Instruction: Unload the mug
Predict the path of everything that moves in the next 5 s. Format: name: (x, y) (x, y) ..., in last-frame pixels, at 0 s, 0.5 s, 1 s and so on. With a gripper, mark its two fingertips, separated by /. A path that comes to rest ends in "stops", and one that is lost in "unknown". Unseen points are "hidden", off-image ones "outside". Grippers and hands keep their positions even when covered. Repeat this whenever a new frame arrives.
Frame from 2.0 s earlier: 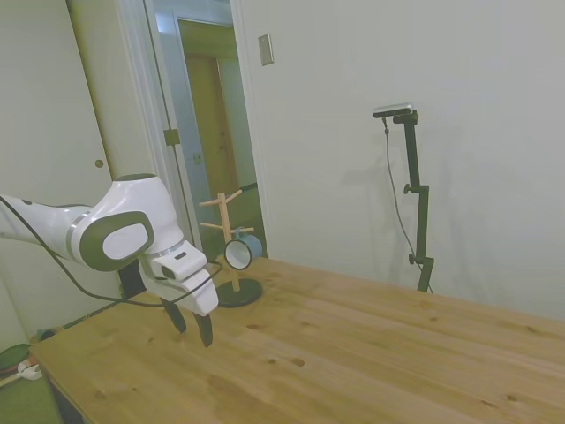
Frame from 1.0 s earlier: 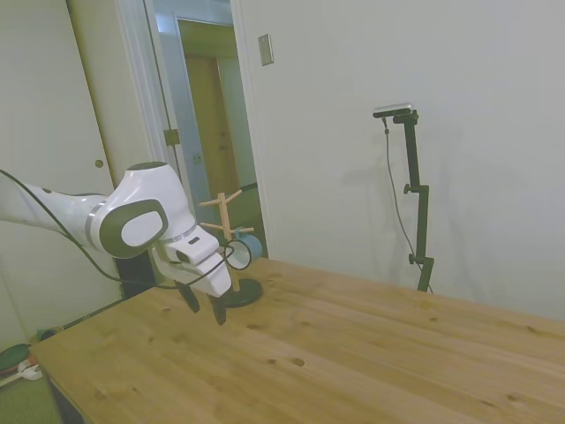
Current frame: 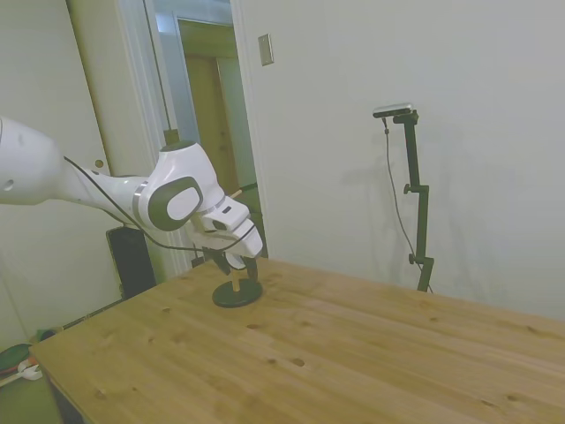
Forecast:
gripper: (254, 279)/(230, 272) (257, 270)/(232, 265) (258, 267)/(234, 262) (266, 259)/(242, 253) (264, 256)/(241, 251) (264, 256)/(241, 251) (265, 257)/(241, 253) (272, 253)/(248, 253) (273, 252)/(247, 259) (266, 248)/(240, 256) (264, 244)/(238, 252)

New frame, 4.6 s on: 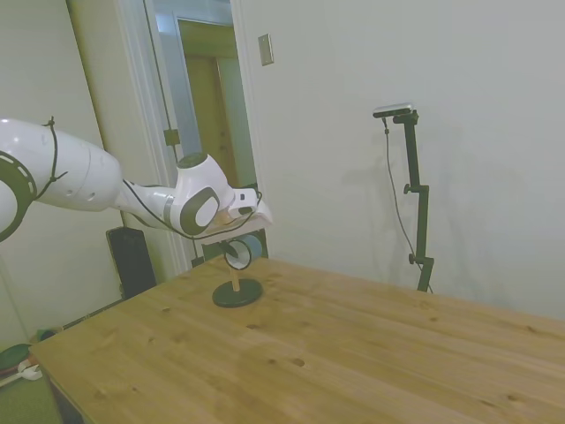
blue mug: (244, 251) (244, 251) (244, 251) (242, 250) (241, 248) (240, 247) (239, 243) (244, 243) (253, 245) (263, 246) (244, 267)
gripper: (264, 247)/(238, 255) (264, 244)/(238, 251) (263, 246)/(240, 252) (258, 246)/(245, 250) (254, 247)/(252, 247) (253, 247)/(253, 247) (252, 242)/(252, 242) (259, 243)/(259, 243) (267, 243)/(267, 243) (278, 246)/(278, 246) (261, 268)/(261, 268)

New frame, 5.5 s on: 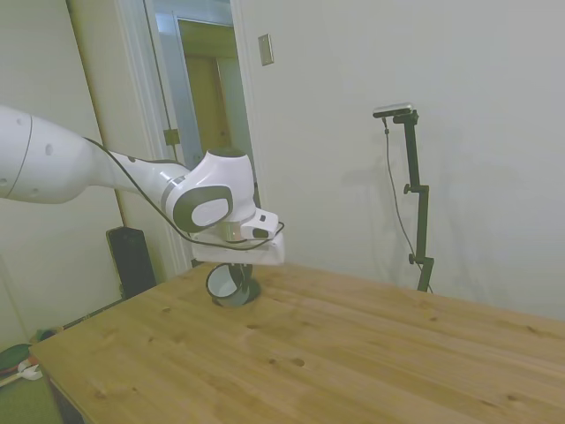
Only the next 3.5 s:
blue mug: (229, 285) (230, 297) (230, 308) (241, 311) (241, 306) stops
gripper: (245, 290)/(245, 290) (240, 306)/(240, 306) (245, 313)/(245, 313) (254, 314)/(254, 314) (251, 307)/(251, 307) (253, 306)/(253, 306) stops

